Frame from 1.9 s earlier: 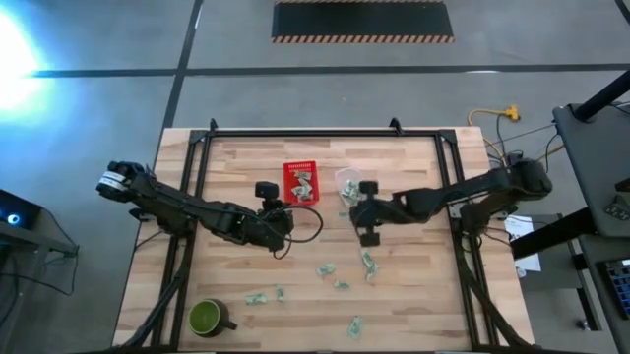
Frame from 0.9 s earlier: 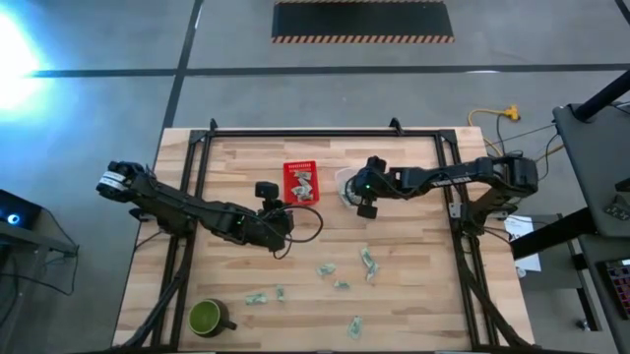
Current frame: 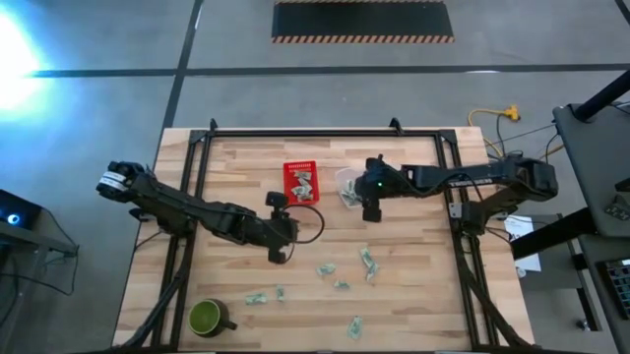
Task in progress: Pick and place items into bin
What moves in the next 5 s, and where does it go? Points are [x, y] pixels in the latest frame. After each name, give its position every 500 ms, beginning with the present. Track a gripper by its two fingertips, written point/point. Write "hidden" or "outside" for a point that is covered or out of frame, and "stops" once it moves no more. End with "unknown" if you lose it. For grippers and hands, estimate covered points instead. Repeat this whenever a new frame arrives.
green candy packet: [326, 269] [326, 269] [326, 269] [326, 269] [327, 271] [326, 273] [322, 261] [312, 231] [304, 202] [302, 181] [302, 183]
robot's left gripper: [298, 221]/[298, 227] [315, 248]/[313, 254] [316, 261]/[316, 267] [318, 264]/[318, 269] [321, 267]/[321, 273] [320, 270]/[320, 270] [321, 266]/[321, 266] [313, 239]/[313, 239] [297, 196]/[297, 196] [295, 180]/[295, 180] [293, 175]/[294, 179]
robot's right gripper: [353, 198]/[354, 187] [358, 218]/[357, 209] [364, 224]/[363, 217] [364, 225]/[364, 218] [364, 224]/[364, 218] stops

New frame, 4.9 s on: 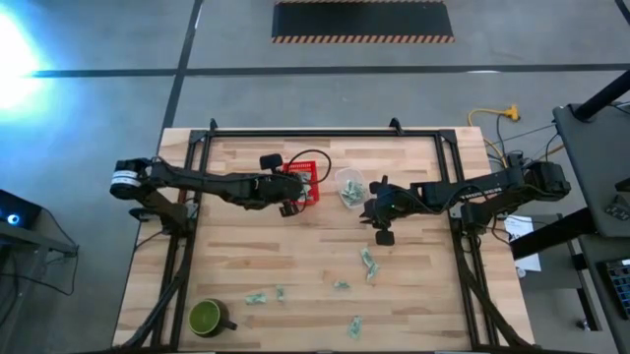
green candy packet: [366, 258] [366, 258] [366, 258] [366, 258] [366, 258] [366, 258] [366, 258] [366, 258] hidden hidden [353, 202]
robot's left gripper: [293, 176]/[294, 179] [295, 184]/[297, 189] [297, 194]/[298, 200] [287, 195]/[288, 200] [288, 197]/[290, 203] stops
robot's right gripper: [360, 222]/[360, 218] [368, 242]/[367, 238] [375, 255]/[375, 252] [368, 248]/[369, 245] [371, 257]/[372, 253] [370, 261]/[373, 254] [366, 261]/[373, 248] [365, 260]/[372, 249] [368, 253]/[370, 250] [365, 251]/[365, 251] [359, 208]/[359, 208]

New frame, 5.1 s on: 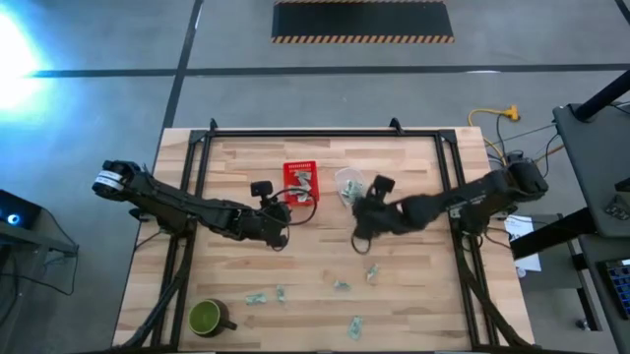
green candy packet: [353, 202] hidden hidden hidden [352, 188] stops
green candy packet: [372, 272] [372, 272] [372, 272] [372, 272] [372, 272] [372, 272] [372, 272] [372, 272] [372, 272] [371, 271] [362, 243]
robot's right gripper: [358, 199]/[358, 199] [358, 184]/[358, 184] [357, 186]/[358, 184] [356, 196]/[358, 189] [364, 243]/[362, 237] [378, 272]/[376, 265] [372, 276]/[368, 267] [375, 276]/[371, 265] [375, 275]/[372, 265] [372, 268]/[372, 267] [364, 257]/[364, 257]

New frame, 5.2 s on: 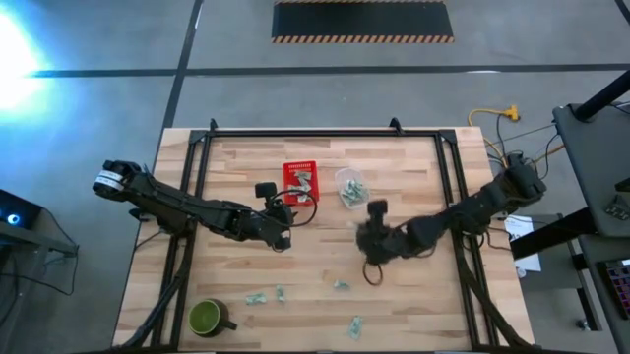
green candy packet: [356, 226] [349, 188] hidden [352, 193] stops
green candy packet: [280, 293] [280, 293] [280, 293] [280, 293] [280, 293] hidden hidden hidden hidden [304, 230] [304, 204]
robot's left gripper: [295, 204]/[297, 210] [295, 205]/[296, 210] [294, 205]/[296, 210] [291, 253]/[289, 259] [284, 286]/[281, 291] [280, 288]/[276, 293] [280, 285]/[276, 290] [281, 287]/[278, 291] [280, 290]/[280, 291] [295, 260]/[295, 260] [297, 199]/[297, 199]
robot's right gripper: [359, 225]/[359, 225] [359, 191]/[359, 191] [356, 190]/[358, 183] [355, 203]/[355, 195] [358, 213]/[358, 206] [356, 217]/[356, 211] stops

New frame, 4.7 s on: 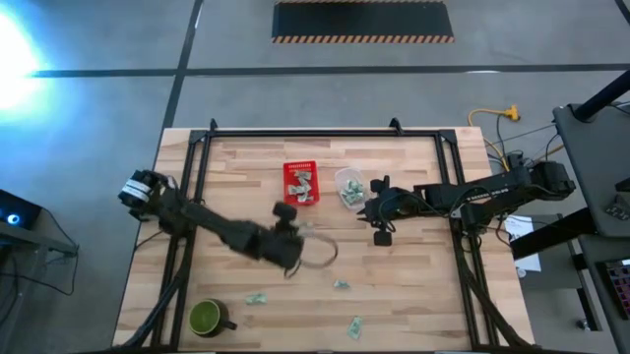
green candy packet: [304, 230] [304, 187] stops
green candy packet: [341, 285] [341, 285] [341, 285] [341, 285] [341, 285] [341, 285] [341, 285] [342, 284] [342, 282] [341, 281] [346, 255]
robot's left gripper: [298, 230]/[298, 230] [295, 190]/[295, 190] [295, 183]/[295, 188] [298, 189]/[299, 195] [294, 217]/[294, 224] [291, 226]/[291, 233] [290, 231]/[290, 238] stops
robot's right gripper: [357, 218]/[357, 215] [357, 219]/[357, 216] [357, 225]/[357, 221] [358, 264]/[357, 261] [347, 279]/[344, 273] [341, 290]/[336, 279] [339, 287]/[335, 276] [341, 289]/[338, 278] [341, 285]/[339, 277] [341, 281]/[340, 279] [342, 274]/[341, 272]

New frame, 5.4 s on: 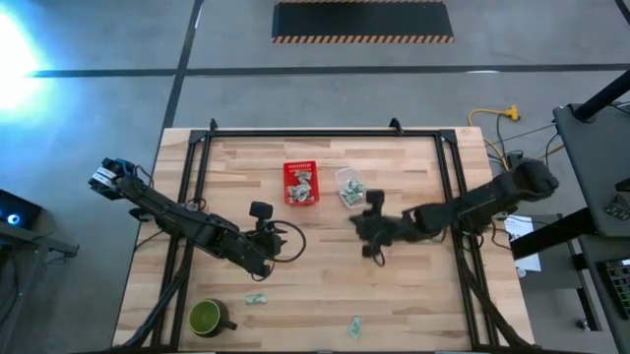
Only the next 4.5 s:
green candy packet: [352, 219] [351, 189] [350, 188] [350, 192] stops
robot's left gripper: [286, 231]/[286, 238] [272, 260]/[271, 266] [264, 281]/[263, 288] [263, 293]/[263, 300] [254, 293]/[255, 299] [257, 290]/[258, 297] [262, 291]/[263, 303] [260, 293]/[260, 305] [257, 294]/[257, 306] [256, 295]/[256, 300]
robot's right gripper: [350, 220]/[350, 219] [354, 181]/[354, 180] [358, 176]/[359, 174] [353, 180]/[356, 171] [347, 190]/[349, 179] [348, 200]/[349, 189] stops

